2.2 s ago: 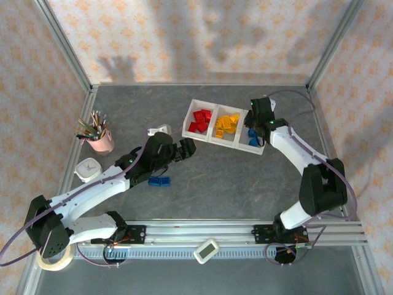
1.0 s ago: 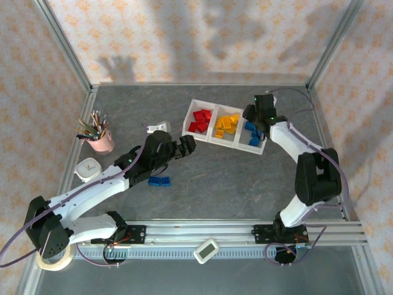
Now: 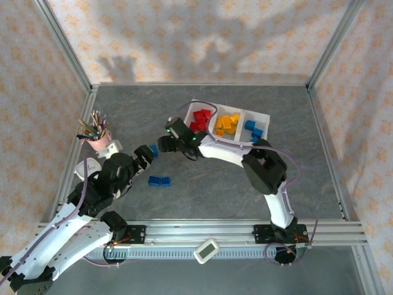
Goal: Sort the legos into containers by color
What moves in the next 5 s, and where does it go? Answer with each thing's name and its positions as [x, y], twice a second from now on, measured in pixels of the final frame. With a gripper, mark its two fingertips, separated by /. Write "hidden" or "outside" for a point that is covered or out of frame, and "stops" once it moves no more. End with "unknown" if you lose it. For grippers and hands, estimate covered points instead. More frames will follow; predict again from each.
blue lego brick: [153, 151] hidden hidden hidden hidden hidden hidden [246, 135] hidden [246, 134] [246, 134]
robot's left gripper: [129, 162]/[147, 149] [121, 167]/[138, 153] [121, 168]/[138, 153] [122, 168]/[138, 153] [135, 160]/[153, 148] [170, 156]/[189, 149] [181, 152]/[200, 147] [181, 152]/[200, 146] [175, 148]/[194, 141] [147, 156]/[164, 146] [127, 171]/[143, 157]
robot's right gripper: [163, 144]/[177, 141] [147, 150]/[162, 146] [152, 150]/[162, 147] [157, 149]/[163, 147] [187, 134]/[193, 133] [239, 127]/[245, 129] [249, 130]/[255, 132] [247, 125]/[257, 129] [238, 120]/[249, 123] [188, 153]/[202, 151] [160, 176]/[173, 167]

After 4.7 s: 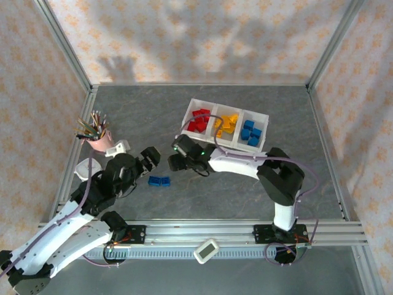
blue lego brick: [154, 181] hidden hidden hidden hidden hidden hidden [245, 137] [244, 139] hidden [243, 139]
robot's left gripper: [138, 162]/[155, 151] [123, 174]/[139, 160] [118, 176]/[134, 161] [117, 176]/[132, 160] [117, 176]/[132, 160] [128, 164]/[146, 151] [160, 150]/[178, 141] [165, 146]/[183, 138] [163, 145]/[181, 137] [151, 148]/[169, 139] [134, 164]/[152, 153]
robot's right gripper: [173, 162]/[188, 158] [157, 179]/[168, 168] [148, 182]/[157, 170] [151, 181]/[156, 173] [150, 176]/[153, 172] [179, 137]/[184, 135] [245, 123]/[250, 124] [248, 127]/[255, 129] [244, 117]/[255, 121] [203, 134]/[217, 133] [171, 175]/[186, 168]

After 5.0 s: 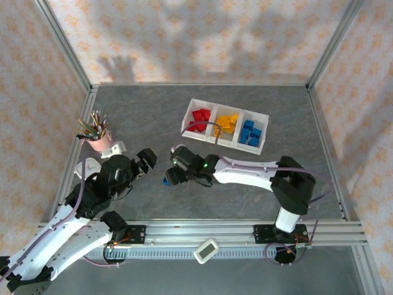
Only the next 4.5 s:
blue lego brick: [168, 180] hidden hidden hidden hidden hidden hidden [251, 135] stops
robot's left gripper: [135, 164]/[152, 153] [129, 171]/[146, 158] [128, 171]/[145, 157] [128, 171]/[145, 157] [131, 169]/[148, 156] [151, 153]/[171, 145] [162, 146]/[181, 140] [160, 144]/[179, 137] [116, 132]/[137, 121] [109, 140]/[131, 134]
robot's right gripper: [171, 175]/[186, 167] [166, 186]/[179, 176] [164, 181]/[174, 173] [167, 178]/[172, 174] [178, 155]/[184, 153] [230, 128]/[236, 129] [250, 127]/[256, 129] [250, 115]/[265, 120] [283, 132]/[303, 145] [277, 135]/[297, 145]

